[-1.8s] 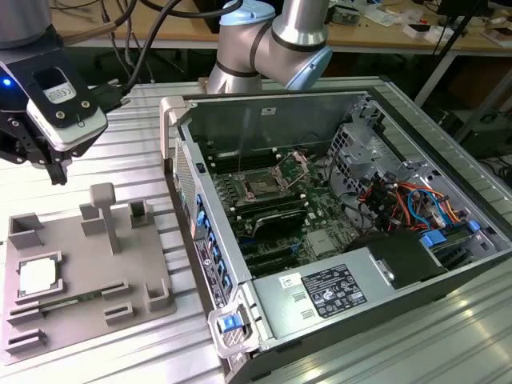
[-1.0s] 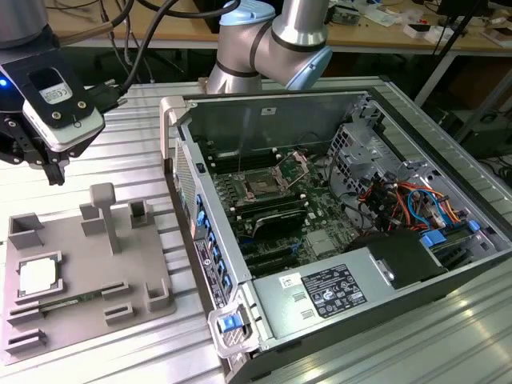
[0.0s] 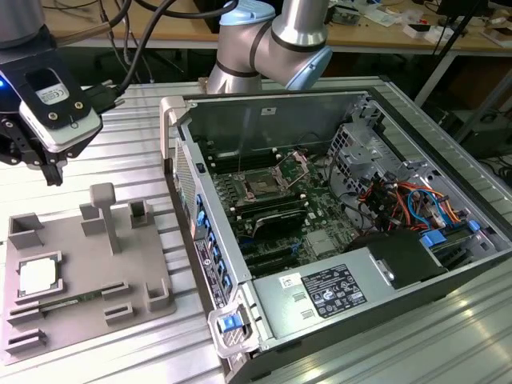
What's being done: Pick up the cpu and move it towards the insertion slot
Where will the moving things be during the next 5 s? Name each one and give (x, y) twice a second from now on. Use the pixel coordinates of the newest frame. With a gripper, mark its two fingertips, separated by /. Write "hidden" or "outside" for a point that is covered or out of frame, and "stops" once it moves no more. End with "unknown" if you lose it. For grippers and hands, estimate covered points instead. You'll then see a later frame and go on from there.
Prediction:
gripper: (56, 179)/(55, 179) (55, 180)/(55, 180) (54, 180)/(53, 180) (52, 181)/(51, 181) (50, 181)/(50, 182) (48, 182)/(47, 182) (46, 183)/(45, 183) (42, 185)/(41, 185) (37, 187)/(37, 187) (34, 189)/(33, 189) (29, 191)/(28, 191)

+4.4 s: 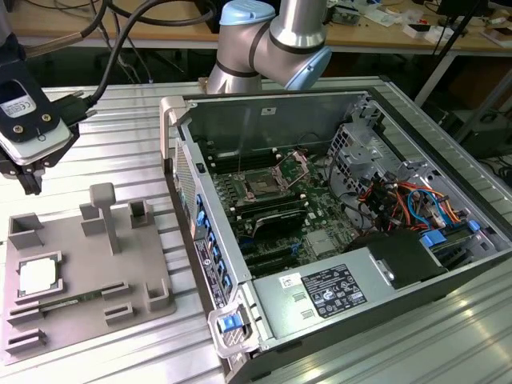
gripper: (34, 189)/(34, 189) (30, 190)/(30, 191) (27, 192)/(27, 192) (27, 192)/(27, 192) (25, 192)/(25, 192) (20, 193)/(20, 193) (15, 195)/(14, 195) (14, 196)/(13, 196) (13, 196)/(13, 196) (17, 196)/(9, 197) (24, 195)/(1, 198)

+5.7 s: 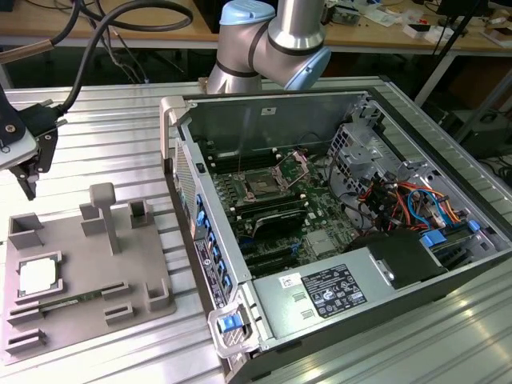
gripper: (28, 194)/outside (31, 195)/outside (32, 199)/outside (37, 207)/outside (34, 214)/outside (34, 218)/outside (34, 218)/outside (34, 218)/outside (35, 219)/outside (42, 219)/outside (44, 223)/outside

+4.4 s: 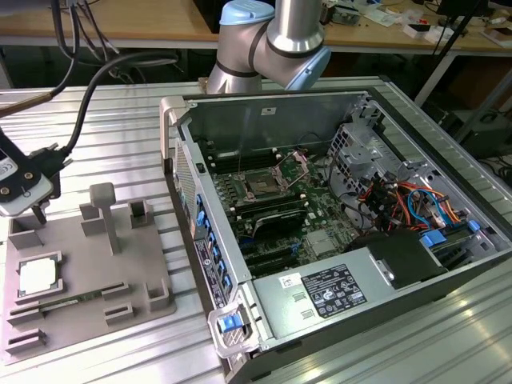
gripper: (39, 220)/outside (43, 222)/outside (46, 227)/outside (48, 232)/outside (51, 238)/outside (51, 239)/outside (51, 239)/outside (52, 240)/(1, 253) (53, 242)/(2, 255) (54, 246)/(4, 259) (56, 249)/(6, 263)

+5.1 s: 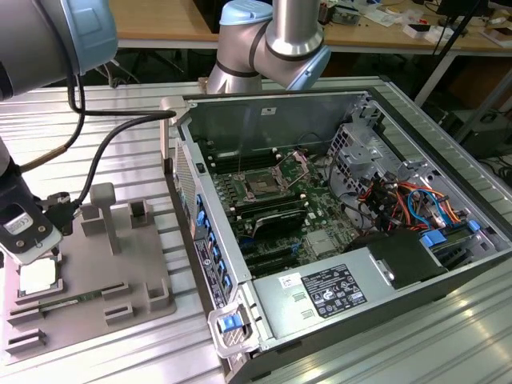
gripper: (56, 250)/(6, 264) (58, 255)/(9, 268) (59, 258)/(11, 271) (60, 261)/(13, 274) (61, 264)/(15, 277) (62, 266)/(16, 279) stops

